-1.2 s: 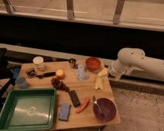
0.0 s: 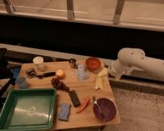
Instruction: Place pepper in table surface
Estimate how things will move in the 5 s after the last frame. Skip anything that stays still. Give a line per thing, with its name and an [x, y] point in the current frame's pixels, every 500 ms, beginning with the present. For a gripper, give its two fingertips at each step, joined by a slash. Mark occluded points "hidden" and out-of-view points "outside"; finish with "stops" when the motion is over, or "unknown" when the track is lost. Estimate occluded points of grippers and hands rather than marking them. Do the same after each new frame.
robot's right gripper: [100, 76]/[116, 78] [100, 76]/[116, 78] [100, 76]/[116, 78] [93, 76]/[109, 77] [85, 82]/[101, 82] [84, 84]/[100, 83] [82, 86]/[97, 85] [81, 91]/[96, 90] [82, 97]/[97, 97] [82, 97]/[98, 98] [81, 96]/[97, 97]

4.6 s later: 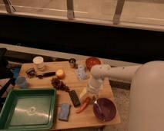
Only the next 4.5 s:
red chili pepper: [84, 106] [84, 106] [84, 106] [84, 106] [86, 107] [87, 107] [89, 99] [93, 87] [89, 86] [87, 89]
robot's right gripper: [82, 97]/[98, 98] [82, 96]/[97, 97] [84, 97]/[94, 97] [84, 96]/[94, 97] [88, 97]/[91, 97] [89, 96]/[90, 96] [91, 88]/[92, 88] [96, 77]/[97, 77] [92, 76]/[93, 76] [87, 79]/[91, 79]

